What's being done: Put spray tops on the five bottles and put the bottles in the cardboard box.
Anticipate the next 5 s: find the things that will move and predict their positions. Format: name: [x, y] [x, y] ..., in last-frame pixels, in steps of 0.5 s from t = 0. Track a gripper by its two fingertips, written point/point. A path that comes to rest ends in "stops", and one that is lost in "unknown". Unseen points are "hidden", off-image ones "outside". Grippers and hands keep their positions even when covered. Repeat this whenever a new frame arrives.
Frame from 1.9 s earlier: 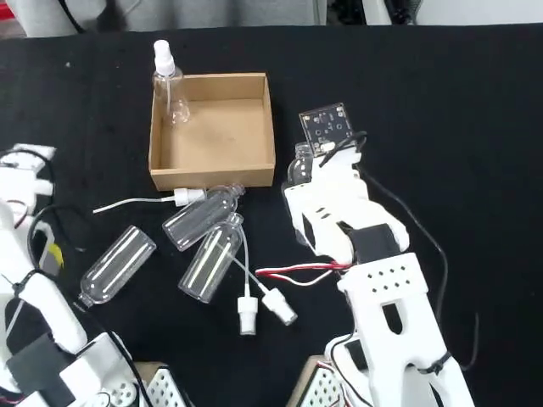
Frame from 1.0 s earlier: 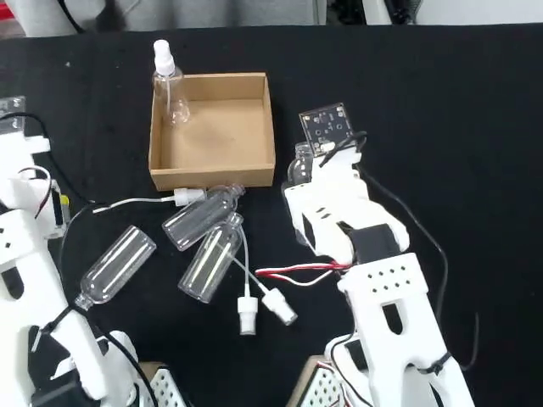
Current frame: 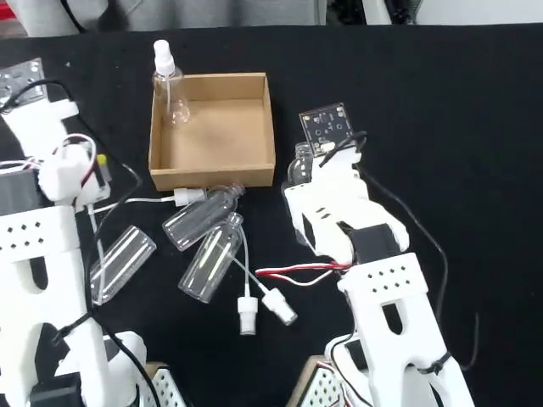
clear plastic bottle: [305, 176] [304, 177] [303, 178] [303, 178] [302, 181] [289, 188] [274, 194] [261, 200] [256, 204] [248, 208] [244, 211]
white spray top with tube: [89, 195] [98, 183] [107, 172] [109, 175] [92, 176] [93, 174] [100, 172] [105, 170] [109, 170] [126, 168] [130, 165]
left gripper: [101, 158]/[89, 160] [98, 145]/[89, 151] [95, 132]/[88, 143] [94, 139]/[90, 149] [71, 146]/[70, 156] [70, 147]/[70, 156] [76, 146]/[75, 155] [81, 145]/[80, 154] [84, 145]/[83, 154] [103, 143]/[101, 152] [108, 140]/[105, 149]
right gripper: [284, 182]/[319, 171] [283, 183]/[318, 172] [283, 184]/[317, 173] [283, 184]/[317, 173] [280, 188]/[315, 176] [268, 195]/[302, 178] [254, 203]/[286, 180] [242, 209]/[272, 182] [237, 212]/[267, 182] [231, 215]/[259, 184] [227, 217]/[255, 185]

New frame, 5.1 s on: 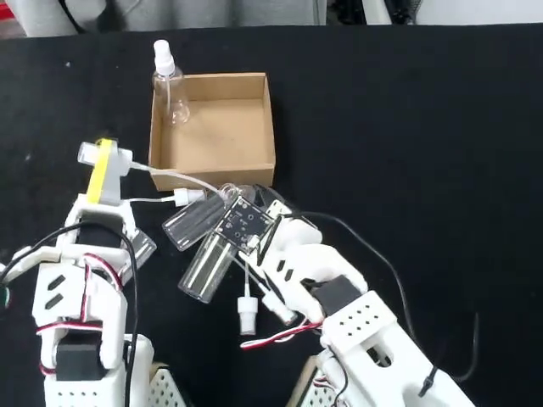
white spray top with tube: [130, 165] [134, 165] [135, 168] [134, 167] [132, 164] [131, 161] [137, 163] [159, 171] [178, 178] [197, 185] [209, 191]
left gripper: [108, 139]/[105, 148] [113, 140]/[110, 149] [116, 143]/[112, 152] [115, 142]/[111, 151] [110, 138]/[108, 148] [109, 136]/[107, 145] [116, 138]/[113, 148] [145, 146]/[140, 153] [169, 153]/[162, 160] [191, 161]/[183, 166] [208, 166]/[198, 172]

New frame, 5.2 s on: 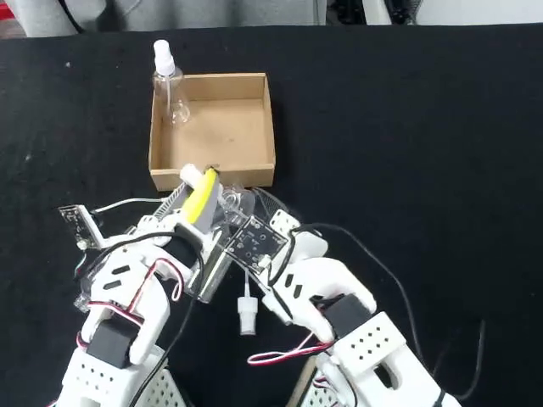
clear plastic bottle: [245, 215] [245, 215] [246, 214] [248, 212] [248, 212] [248, 211] [247, 213] [251, 212] [250, 217] [247, 224] [243, 229]
white spray top with tube: [213, 192] [224, 199] [230, 198] [230, 195] [228, 194] [228, 192] [228, 195] [230, 195] [230, 199] [229, 206] [227, 210]
left gripper: [214, 168]/[203, 174] [223, 165]/[197, 173] [213, 159]/[189, 170] [191, 151]/[170, 165] [175, 151]/[160, 165] [192, 166]/[182, 172] [200, 171]/[191, 173] [191, 168]/[182, 170] [192, 169]/[183, 171] [199, 171]/[190, 172] [205, 173]/[196, 174]
right gripper: [226, 220]/[253, 188] [226, 220]/[253, 188] [226, 218]/[253, 187] [227, 216]/[254, 184] [227, 216]/[254, 184] [227, 216]/[254, 184] [226, 217]/[253, 186] [227, 215]/[255, 183] [226, 219]/[253, 186] [223, 226]/[251, 193] [221, 232]/[248, 199]

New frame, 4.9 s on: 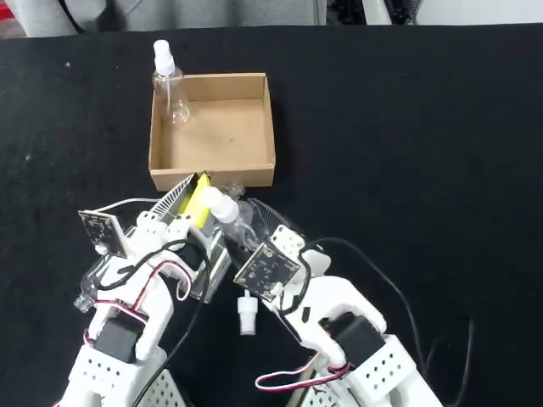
clear plastic bottle: [244, 230] [237, 227] [237, 227] [243, 221] [250, 215] [252, 214] [245, 221] [238, 228] [236, 230] [237, 227] [238, 224]
white spray top with tube: [227, 212] [226, 199] [227, 196] [230, 191] [233, 186] [232, 186] [225, 194] [218, 205] [219, 211] [221, 209] [222, 206]
left gripper: [205, 173]/[196, 174] [203, 173]/[197, 173] [208, 176]/[201, 175] [202, 174]/[196, 173] [197, 172]/[190, 172] [181, 162]/[173, 164] [161, 149]/[154, 153] [173, 153]/[166, 156] [191, 162]/[184, 163] [188, 166]/[182, 167] [185, 170]/[179, 171]
right gripper: [221, 231]/[249, 198] [219, 233]/[247, 203] [219, 233]/[247, 203] [223, 227]/[252, 195] [227, 220]/[257, 188] [227, 217]/[258, 184] [219, 222]/[250, 187] [213, 233]/[240, 196] [214, 236]/[239, 200] [216, 233]/[242, 198] [218, 231]/[245, 197]

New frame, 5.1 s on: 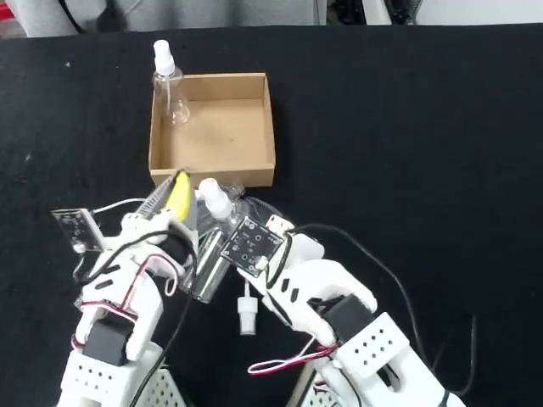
clear plastic bottle: [238, 224] [238, 219] [239, 221] [242, 224] [242, 224] [253, 215] [262, 205] [282, 192] [280, 173] [270, 154] [248, 135]
white spray top with tube: [222, 206] [217, 203] [220, 206] [228, 212] [229, 213] [240, 202] [251, 189] [275, 174] [274, 152] [266, 130] [246, 111]
left gripper: [184, 171]/[179, 171] [189, 177]/[182, 177] [202, 186]/[195, 186] [213, 194]/[207, 192] [214, 195]/[208, 192] [190, 190]/[183, 189] [157, 188]/[149, 189] [124, 187]/[116, 189] [108, 190]/[100, 193] [98, 192]/[91, 195] [98, 192]/[91, 196]
right gripper: [218, 231]/[245, 197] [218, 226]/[245, 192] [219, 227]/[246, 193] [220, 229]/[246, 195] [220, 229]/[246, 195] [233, 220]/[262, 187] [242, 210]/[273, 177] [259, 196]/[294, 165] [252, 171]/[291, 142] [240, 150]/[281, 123] [221, 133]/[261, 111]

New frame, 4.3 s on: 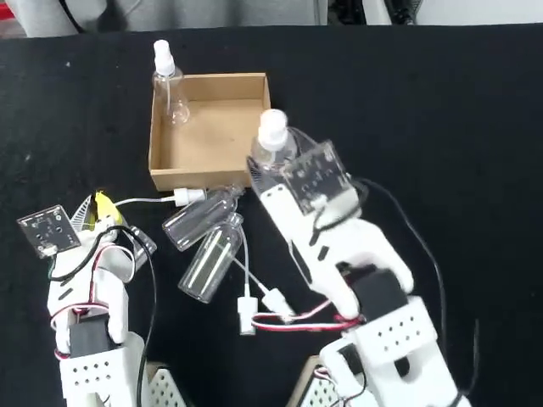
clear plastic bottle: [278, 161] [256, 143] [234, 124] [217, 109] [197, 104] [180, 108] [175, 114] [169, 125] stops
white spray top with tube: [274, 138] [254, 119] [234, 99] [217, 84] [196, 79] [177, 82] [171, 88] [163, 99] [169, 93] stops
right gripper: [248, 157]/[289, 128] [229, 140]/[269, 116] [210, 122]/[248, 103] [195, 109]/[231, 93] [179, 104]/[212, 88] [163, 110]/[194, 92] [157, 114]/[189, 98] [149, 121]/[182, 107] [152, 117]/[187, 103] [154, 122]/[200, 94] [159, 128]/[211, 99]

